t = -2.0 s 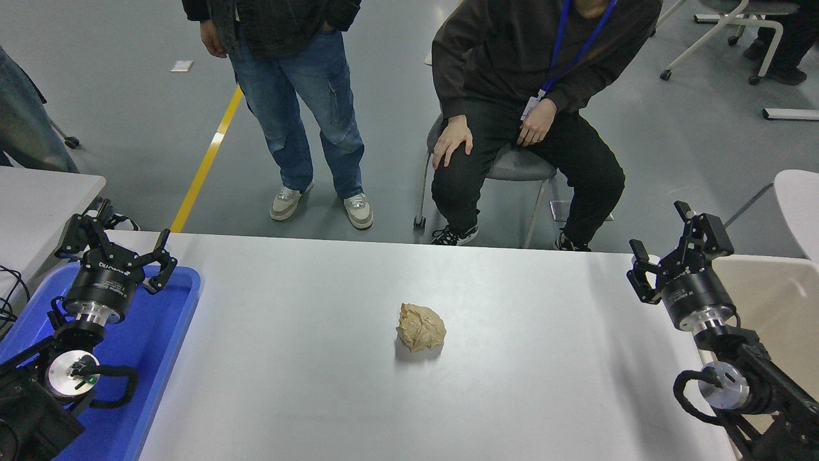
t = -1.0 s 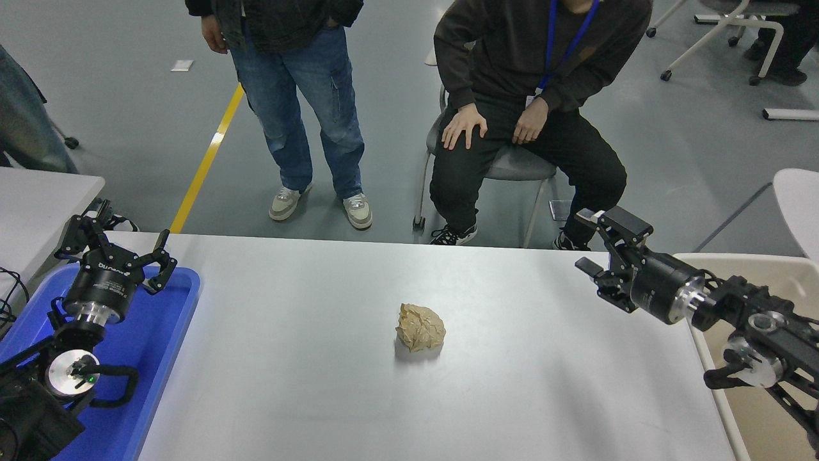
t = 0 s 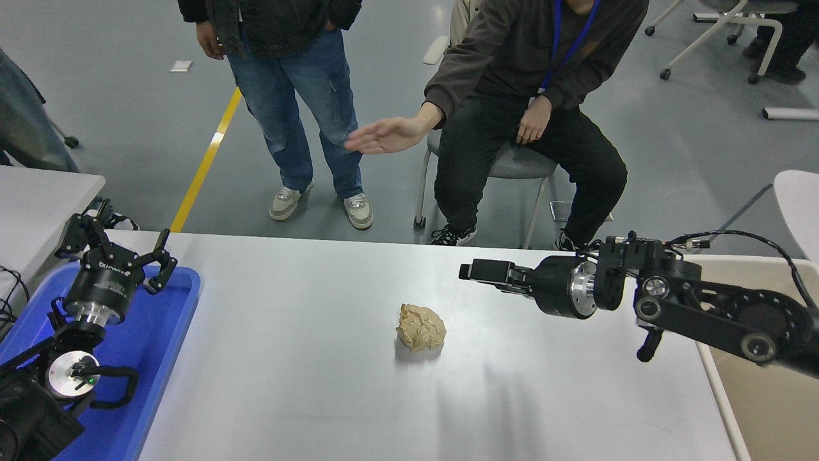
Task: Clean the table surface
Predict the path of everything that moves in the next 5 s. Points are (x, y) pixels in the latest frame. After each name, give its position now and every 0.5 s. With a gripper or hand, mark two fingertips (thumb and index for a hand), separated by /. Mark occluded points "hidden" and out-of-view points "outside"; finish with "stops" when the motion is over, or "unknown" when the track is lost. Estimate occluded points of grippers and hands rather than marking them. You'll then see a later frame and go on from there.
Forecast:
seated person's left hand (as seen in image): (371, 128)/(347, 138) (482, 96)/(481, 108) (517, 94)/(516, 107) (475, 118)/(454, 132) (473, 119)/(453, 133) (477, 128)/(462, 148) (481, 166)/(490, 201) (427, 177)/(424, 213) (520, 122)/(532, 143) (488, 140)/(500, 163) (467, 162)/(480, 179)
seated person's right hand (as seen in image): (522, 124)/(517, 142) (519, 123)/(515, 140) (516, 120)/(512, 135) (514, 117)/(509, 130) (513, 118)/(508, 131) (514, 119)/(509, 132) (519, 123)/(513, 138) (522, 126)/(514, 141) (519, 132)/(512, 143) (512, 146)/(507, 160) (487, 169)/(478, 183)
robot's right gripper: (458, 269)/(496, 283) (422, 304)/(465, 295) (402, 320)/(443, 299) (399, 330)/(439, 307) (406, 341)/(445, 317) (403, 344)/(440, 320) (394, 342)/(430, 319) (394, 341)/(430, 318) (394, 341)/(430, 318) (399, 337)/(420, 323) (396, 343)/(434, 319)

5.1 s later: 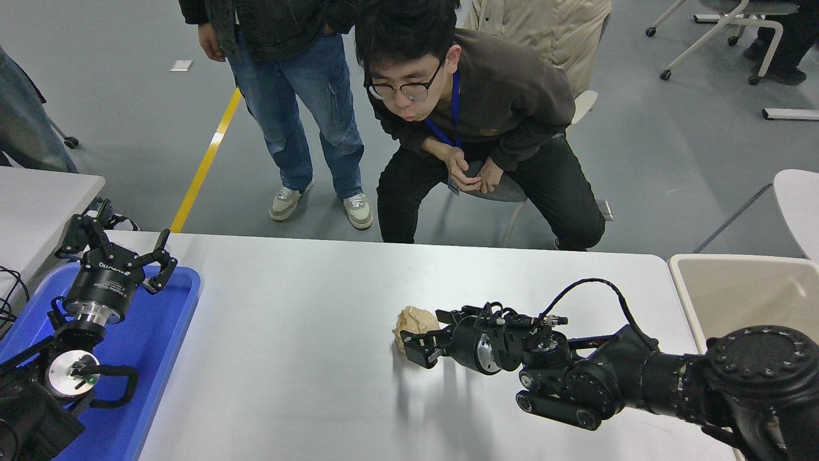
crumpled brown paper ball: (417, 330) (427, 371) (432, 365) (439, 362) (407, 337) (363, 295) (392, 182) (501, 105) (589, 101) (723, 133) (793, 180)
seated person's left hand (as seen in image): (466, 166)/(480, 181) (459, 175)/(472, 187) (463, 184)/(468, 196) (462, 126)/(453, 139) (464, 112)/(456, 124) stops
seated person's right hand (as seen in image): (480, 175)/(470, 188) (475, 179)/(470, 193) (495, 158)/(491, 172) (515, 122)/(512, 137) (518, 115)/(516, 130) (518, 111)/(516, 127) (520, 115)/(514, 129) outside (510, 109)/(506, 119) (511, 115)/(505, 127) (514, 117)/(508, 130)
robot's right gripper: (396, 343)/(434, 319) (392, 344)/(429, 319) (387, 381)/(420, 350) (421, 380)/(431, 368) (411, 360)/(411, 360) (345, 318)/(345, 318) (363, 219)/(363, 219) (460, 120)/(460, 120) (584, 99)/(584, 99) (684, 128)/(684, 128) (772, 169)/(772, 169)

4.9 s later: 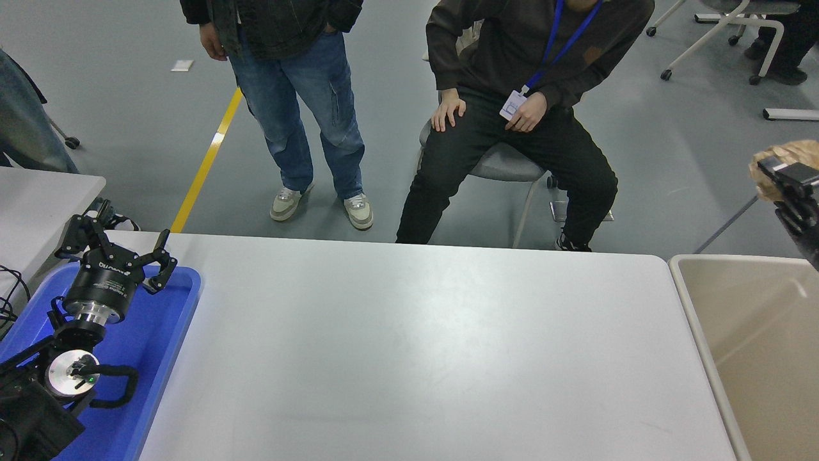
crumpled brown paper ball: (788, 170) (814, 231) (812, 291) (802, 323) (796, 348) (807, 346) hidden hidden hidden hidden hidden
seated person's left hand (as seen in image): (462, 114)/(453, 127) (462, 114)/(453, 127) (462, 114)/(453, 127) (462, 114)/(453, 127) (462, 114)/(453, 127) (462, 114)/(453, 127) (463, 114)/(454, 127) (463, 114)/(454, 127) (471, 125)/(452, 141) (461, 156)/(438, 171) (466, 145)/(447, 160)
robot's right gripper: (760, 160)/(760, 160) (809, 221)/(809, 221) (804, 275)/(804, 275) (787, 312)/(787, 312) (781, 333)/(781, 333) (798, 316)/(799, 359) (802, 312)/(803, 355) (805, 303)/(801, 346) (807, 272)/(780, 311) (746, 227)/(707, 262) (682, 198)/(649, 235)

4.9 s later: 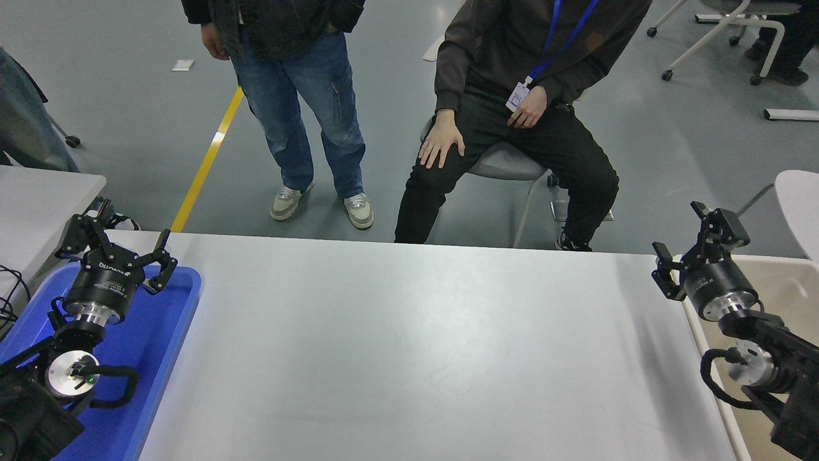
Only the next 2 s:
seated person's left hand (as seen in image): (462, 154)/(440, 168) (477, 119)/(467, 136) (487, 123)/(485, 142) (493, 144)/(493, 161) (508, 156)/(509, 173)
seated person's right hand (as seen in image): (513, 113)/(507, 124) (519, 111)/(513, 124) (547, 121)/(541, 137) (568, 147)/(568, 166) (585, 156)/(585, 174)
robot's right gripper: (694, 201)/(658, 238) (679, 191)/(647, 228) (689, 195)/(653, 231) (691, 201)/(657, 236) (688, 203)/(654, 238)

